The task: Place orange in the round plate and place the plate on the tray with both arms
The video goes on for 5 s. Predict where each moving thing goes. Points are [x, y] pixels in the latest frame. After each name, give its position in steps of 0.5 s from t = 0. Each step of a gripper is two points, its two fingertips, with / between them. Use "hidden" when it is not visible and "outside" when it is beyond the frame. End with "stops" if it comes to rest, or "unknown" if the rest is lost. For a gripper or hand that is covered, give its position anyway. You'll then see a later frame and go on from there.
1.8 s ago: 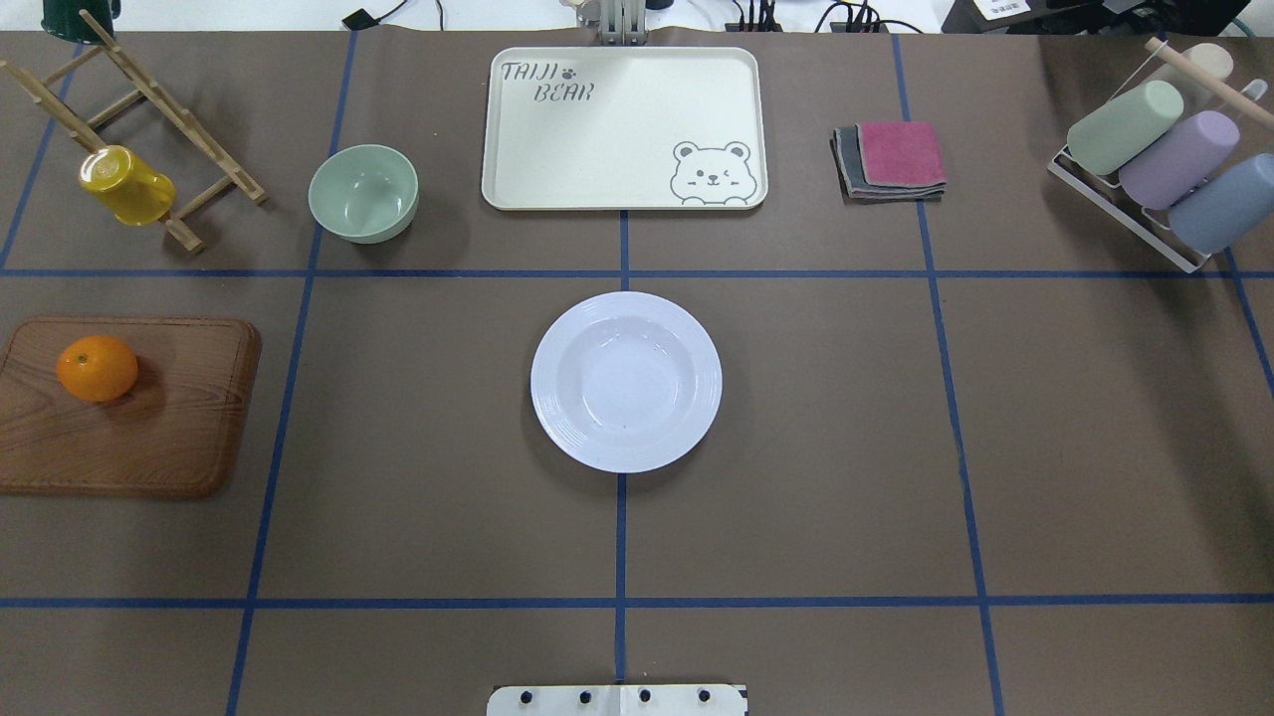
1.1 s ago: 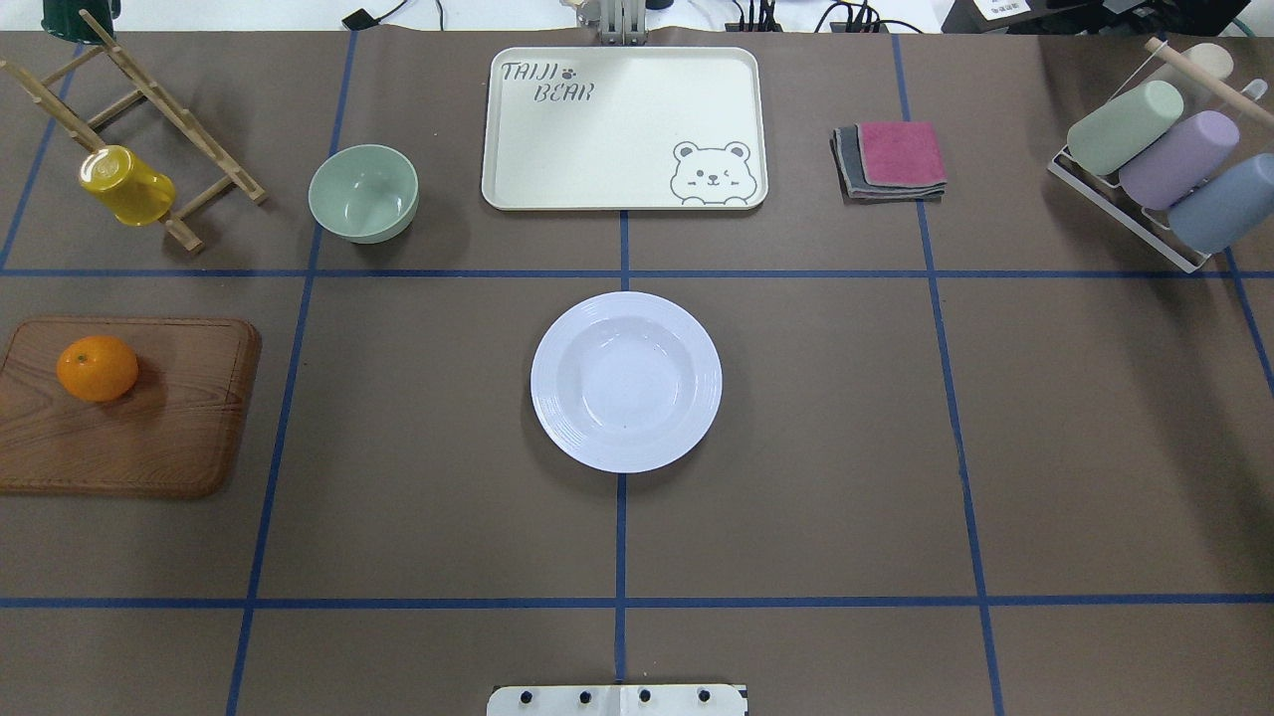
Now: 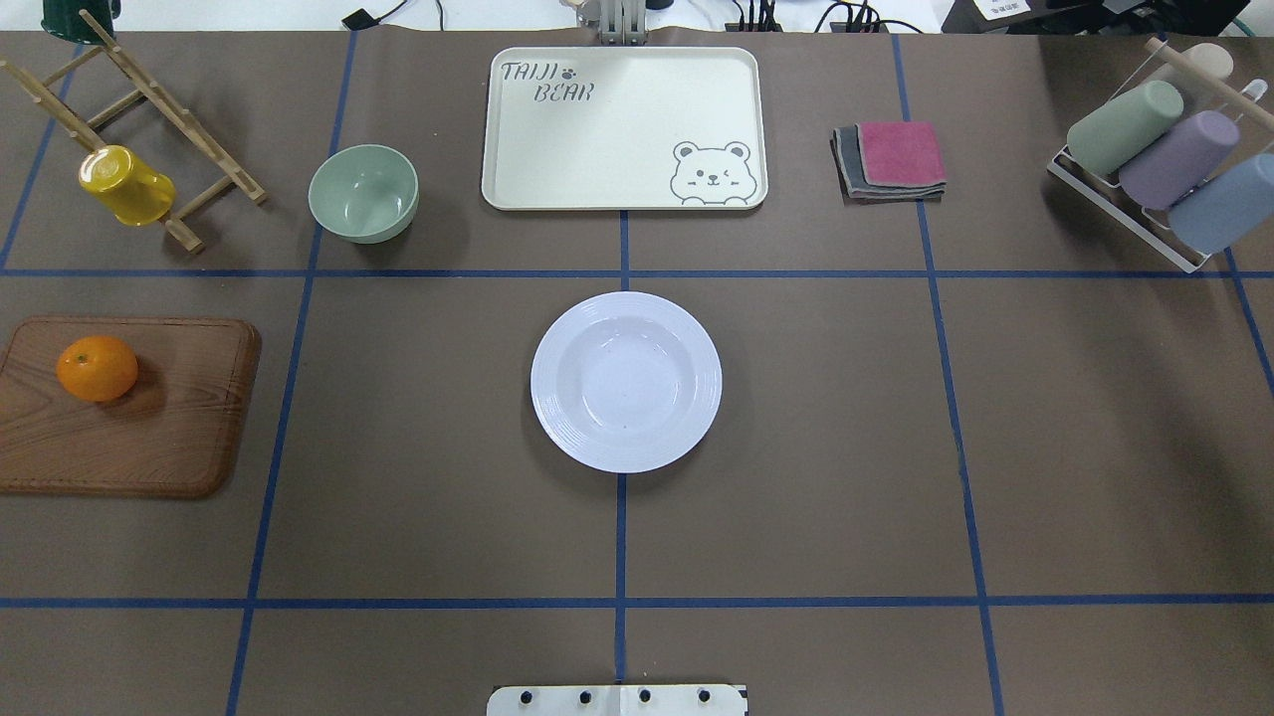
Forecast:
orange: [98, 368] [98, 368] [98, 368] [98, 368] [99, 368] [102, 368] [113, 356] [282, 324] [472, 335] [596, 365] [623, 375]
robot's left gripper: outside outside/[44, 199] [30, 293]/[106, 306] [48, 346]/[122, 359] [53, 365]/[125, 379] [65, 371]/[129, 385] [94, 348]/[154, 360] [236, 307]/[305, 309] [445, 346]/[515, 341] [565, 381]/[630, 376] [601, 383]/[661, 378]
robot's right gripper: outside [1224, 202]/outside [1211, 224]/outside [1212, 228]/outside [1213, 228]/outside [1213, 228]/outside [1212, 229]/outside [1194, 233]/outside [1172, 236]/[1252, 225] [1163, 241]/[1242, 230] [1159, 243]/[1238, 232]

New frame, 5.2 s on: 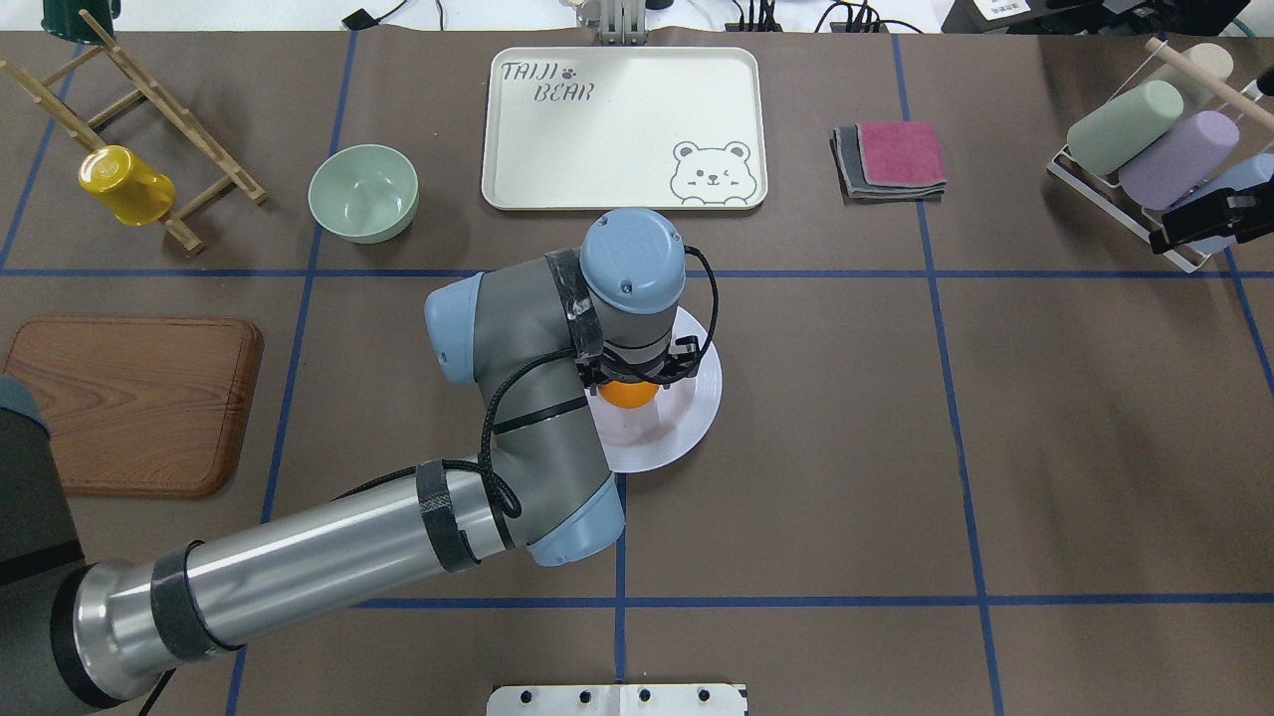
robot's left gripper: [599, 388]/[659, 383] [555, 361]/[633, 358] [227, 223]/[318, 241] outside outside outside outside stops
robot's right gripper: [1157, 244]/[1236, 233] [1122, 249]/[1201, 242] [1007, 263]/[1078, 279] [860, 327]/[922, 363] [766, 419]/[819, 459] [731, 475]/[766, 512] [714, 472]/[739, 509] [690, 419]/[717, 456] [686, 417]/[712, 451] [677, 415]/[698, 442] [667, 409]/[684, 432]

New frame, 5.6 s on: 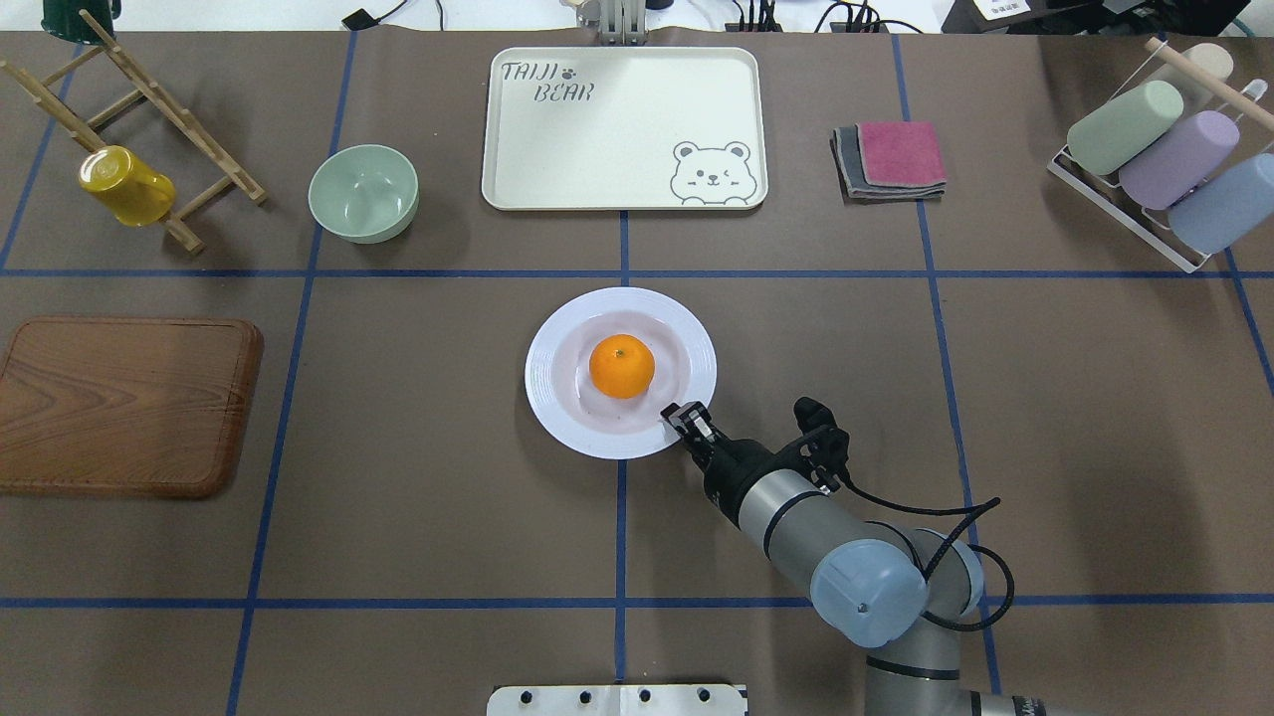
orange: [621, 366] [621, 346] [621, 287] [619, 171] [611, 112] [613, 101] [620, 105] stops
white round plate: [621, 372] [621, 356] [621, 297] [619, 183] [614, 125] [619, 115] [623, 120] stops
robot's right gripper: [670, 410]/[674, 417] [672, 392]/[674, 397] [673, 340]/[674, 343] [660, 225]/[661, 229] [643, 157]/[644, 161] [646, 151]/[647, 156] [649, 150]/[668, 179] [682, 154]/[745, 186] [857, 96]/[931, 103] [1101, 65]/[1177, 56] outside

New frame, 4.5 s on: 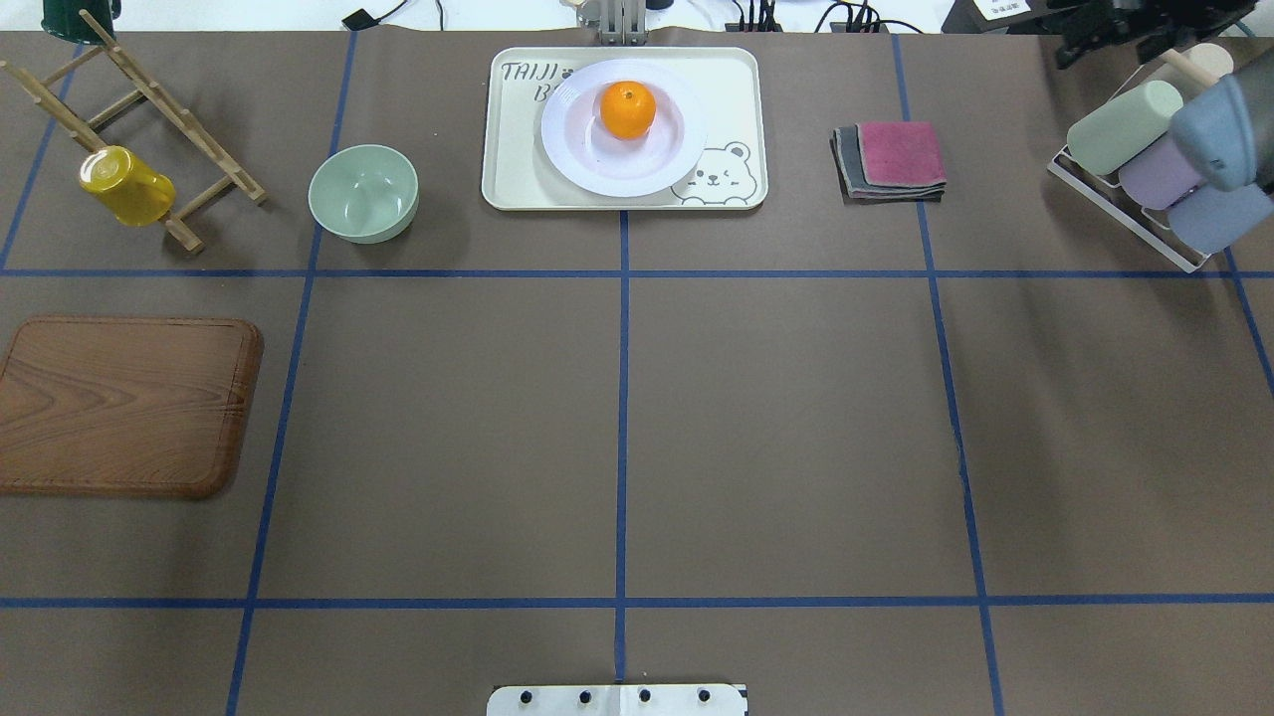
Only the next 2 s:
robot's right gripper: [1086, 64]/[1163, 56] outside outside outside outside

